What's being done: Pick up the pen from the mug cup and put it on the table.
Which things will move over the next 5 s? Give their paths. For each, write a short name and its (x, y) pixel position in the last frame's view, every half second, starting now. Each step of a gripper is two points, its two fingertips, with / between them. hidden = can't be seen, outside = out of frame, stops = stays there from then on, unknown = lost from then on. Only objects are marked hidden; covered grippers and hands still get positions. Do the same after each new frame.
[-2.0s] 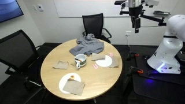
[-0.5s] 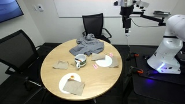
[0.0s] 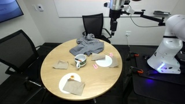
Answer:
gripper: (111, 30)/(112, 35) (101, 36)/(102, 42) (94, 41)/(94, 47) (87, 45)/(86, 51) (84, 48)/(82, 54) (82, 52)/(81, 56) (81, 55)/(80, 58) (80, 57)/(79, 60) (79, 58)/(78, 61) (79, 60)/(78, 61) (77, 59)/(76, 60)

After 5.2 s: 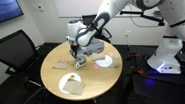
orange and black pen: (76, 57) (78, 51) (86, 52) (95, 56) (102, 61) (105, 65) (107, 70) (109, 74) (109, 79) stops
gripper: (76, 57)/(75, 58) (77, 51)/(77, 52) (86, 51)/(87, 52) (94, 57)/(95, 58) (101, 62)/(102, 63) (105, 66)/(106, 67) (106, 71)/(108, 72) (107, 75)/(109, 76) (108, 77)/(110, 78) (103, 75)/(110, 79) (98, 69)/(106, 75)

